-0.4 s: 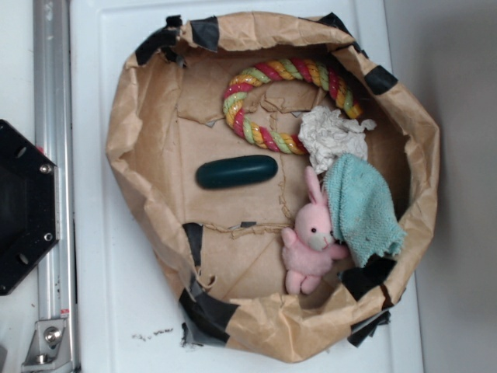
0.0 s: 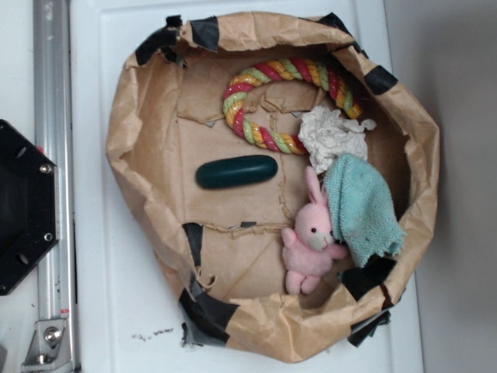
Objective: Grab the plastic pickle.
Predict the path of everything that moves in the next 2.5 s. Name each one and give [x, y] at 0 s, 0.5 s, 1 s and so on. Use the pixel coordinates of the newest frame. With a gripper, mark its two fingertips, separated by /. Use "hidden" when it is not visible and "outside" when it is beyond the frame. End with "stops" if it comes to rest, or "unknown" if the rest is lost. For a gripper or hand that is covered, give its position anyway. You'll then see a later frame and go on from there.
dark green plastic pickle: [237, 171] [237, 171] hidden [237, 171] [239, 162] [243, 159]
multicolored twisted rope: [284, 103] [284, 103] [284, 103] [284, 103] [287, 103] [294, 100]
black robot gripper: outside [149, 208]/[140, 131] [235, 200]/[231, 127] [244, 195]/[238, 134] [246, 177]/[243, 146] [249, 174]/[245, 144]

